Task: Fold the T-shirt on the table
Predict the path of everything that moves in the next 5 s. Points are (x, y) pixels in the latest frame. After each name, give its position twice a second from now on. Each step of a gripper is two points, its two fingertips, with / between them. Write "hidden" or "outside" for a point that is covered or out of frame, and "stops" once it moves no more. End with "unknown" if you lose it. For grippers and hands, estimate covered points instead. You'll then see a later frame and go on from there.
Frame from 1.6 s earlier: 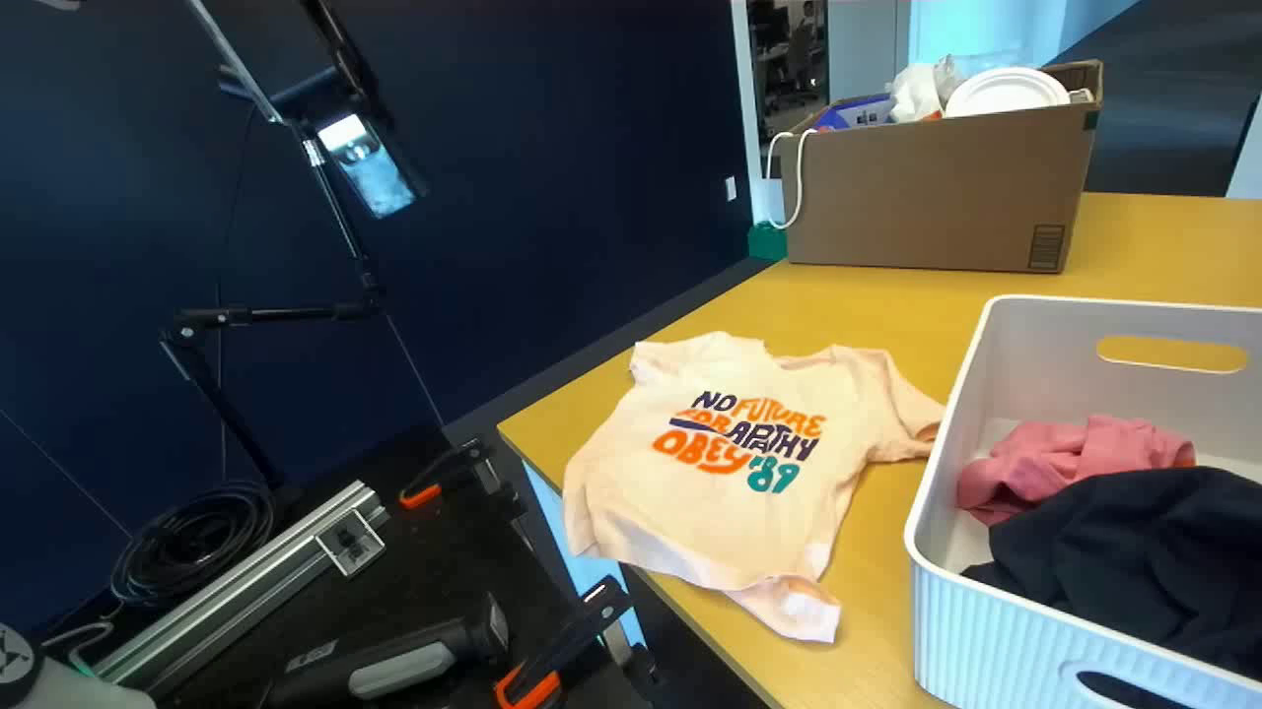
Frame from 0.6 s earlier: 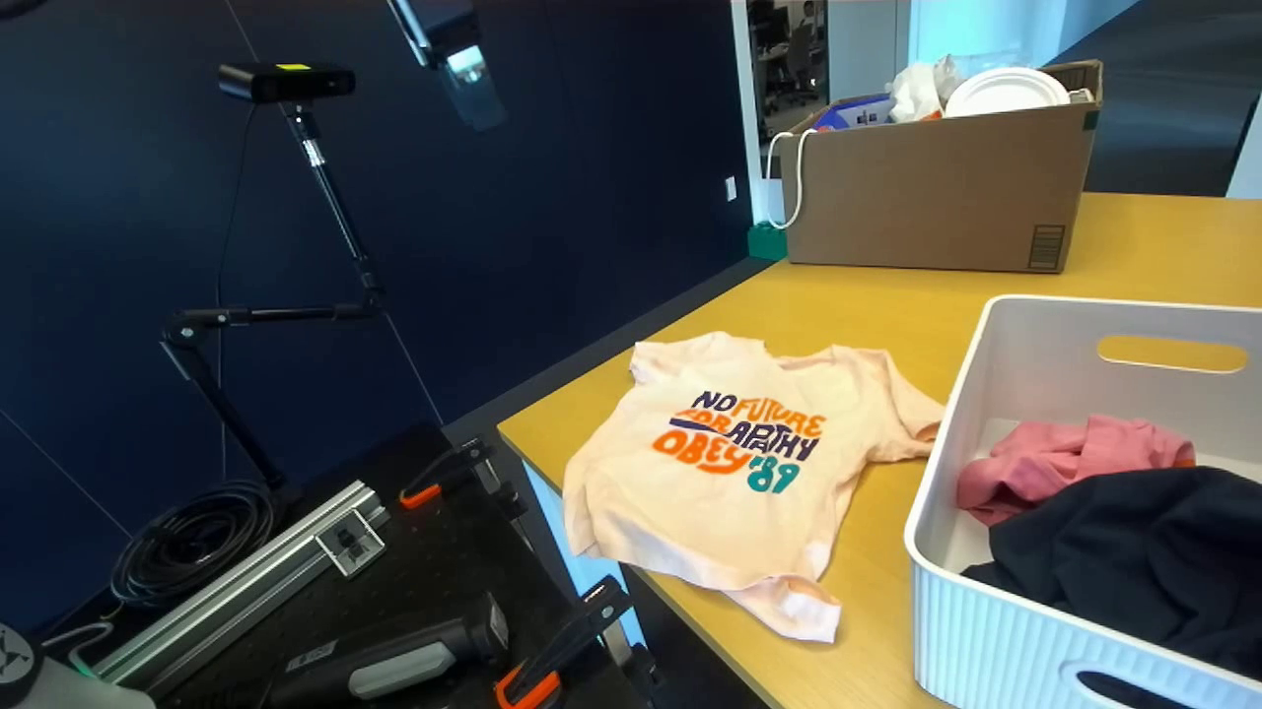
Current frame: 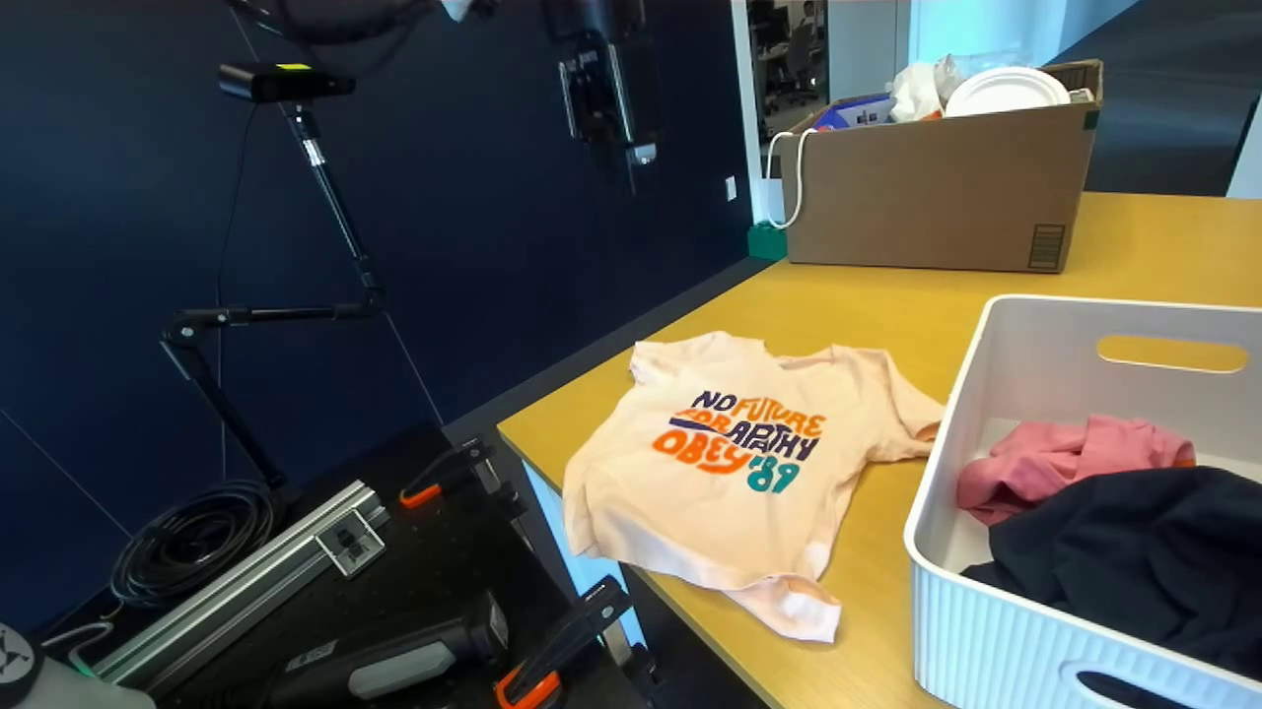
peach printed T-shirt: (730, 463) (730, 463) (730, 463) (730, 463) (730, 463) (730, 463) (729, 462) (728, 461) (728, 459) (739, 452) (751, 444)
gripper: (646, 193)/(609, 183) (713, 285)/(673, 273) (718, 336)/(681, 323) (720, 322)/(683, 309) (699, 344)/(661, 333) (691, 361)/(651, 351) (687, 378)/(643, 371) (681, 379)/(653, 375) (672, 372)/(670, 371) (692, 356)/(690, 356) (723, 311)/(722, 311)

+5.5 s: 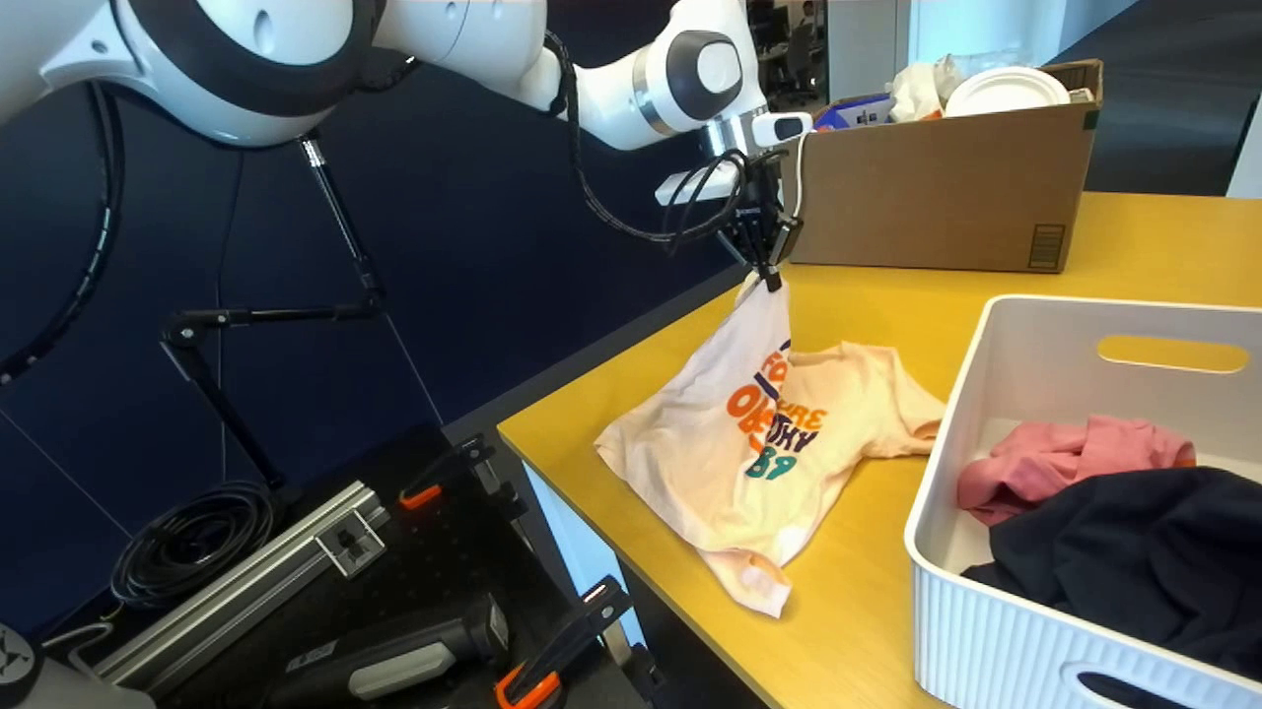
gripper: (777, 288)/(775, 288) (839, 298)/(837, 298) (883, 349)/(881, 348) (888, 342)/(858, 332) (826, 260)/(788, 251) (773, 209)/(747, 201) (760, 222)/(735, 214) (667, 285)/(651, 272) (617, 334)/(606, 320) (642, 417)/(622, 396) (648, 417)/(620, 400)

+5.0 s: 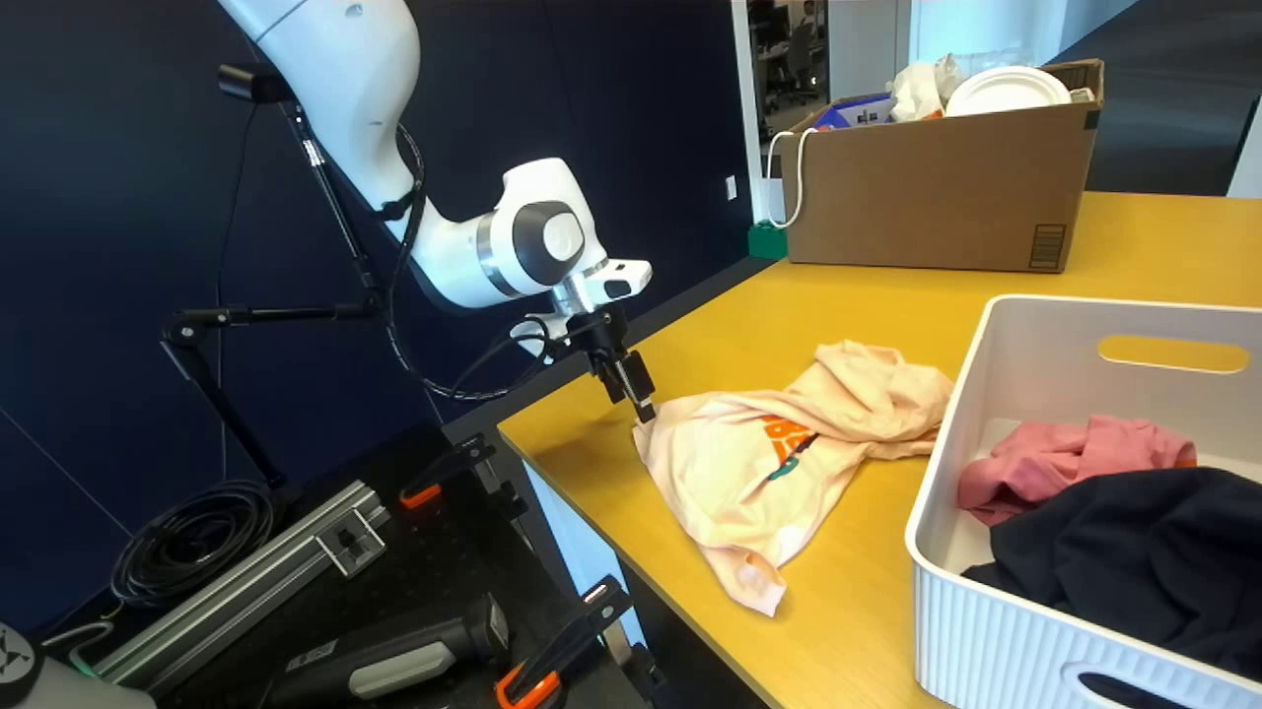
gripper: (648, 417)/(620, 400) (663, 434)/(632, 418) (654, 439)/(634, 429) (642, 431)/(639, 430) (626, 430)/(623, 429) (630, 421)/(629, 419) (668, 435)/(666, 433) (706, 501)/(704, 498) (729, 534)/(721, 515) (726, 529)/(702, 483) (700, 499)/(674, 449)

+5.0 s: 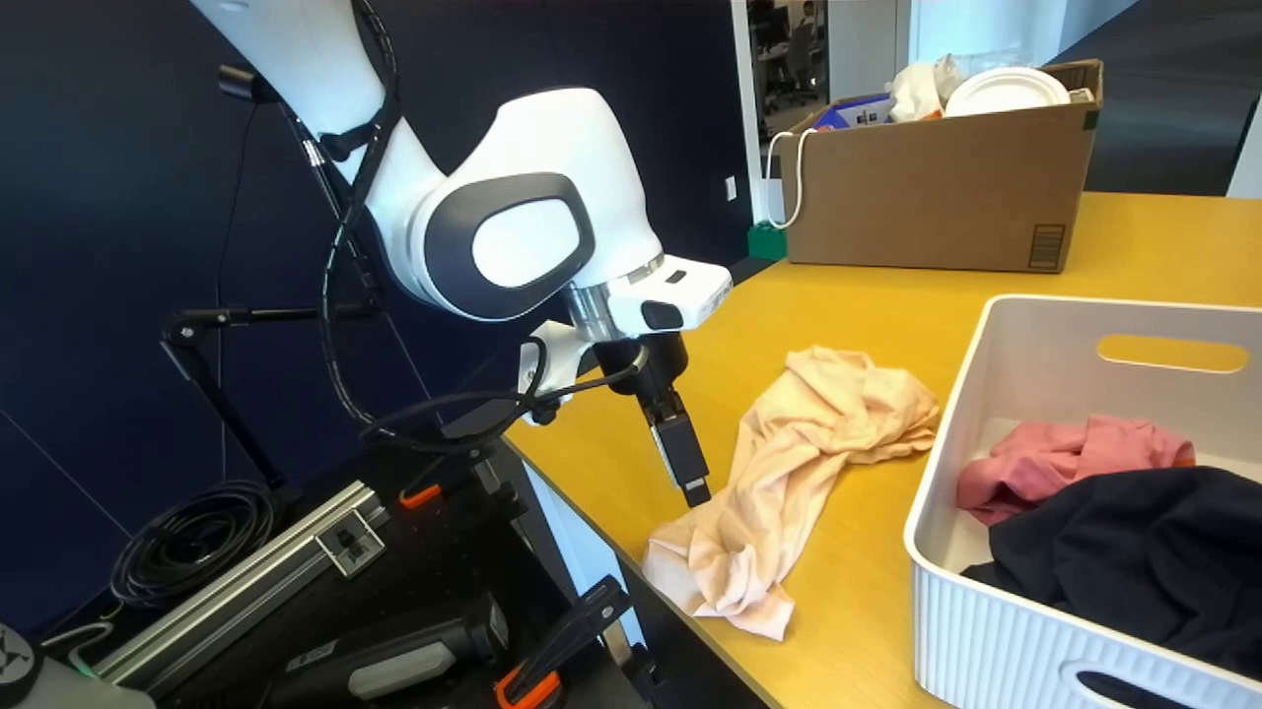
peach printed T-shirt: (787, 473) (787, 473) (787, 473) (787, 473) (786, 473) (785, 477) (789, 479) (805, 461) (820, 443) (820, 404) (820, 416)
gripper: (700, 499)/(674, 449) (680, 491)/(656, 443) (653, 543)/(634, 487) (697, 594)/(675, 528) (733, 602)/(706, 542) (735, 622)/(714, 577) (728, 618)/(723, 606) (720, 568)/(720, 568) (812, 472)/(812, 472) (819, 360)/(819, 360) (805, 361)/(805, 361)

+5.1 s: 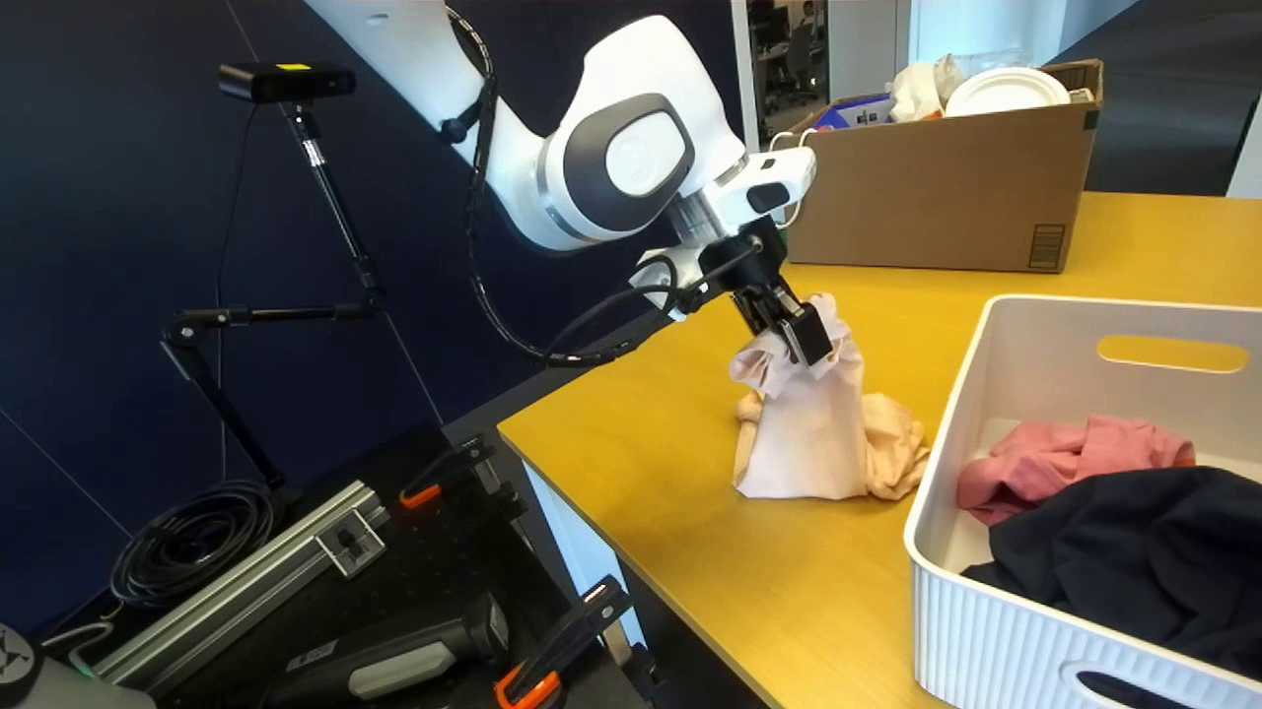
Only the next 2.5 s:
gripper: (806, 366)/(806, 366) (793, 395)/(791, 394) (789, 416)/(763, 401) (772, 404)/(732, 380) (768, 396)/(729, 374) unknown

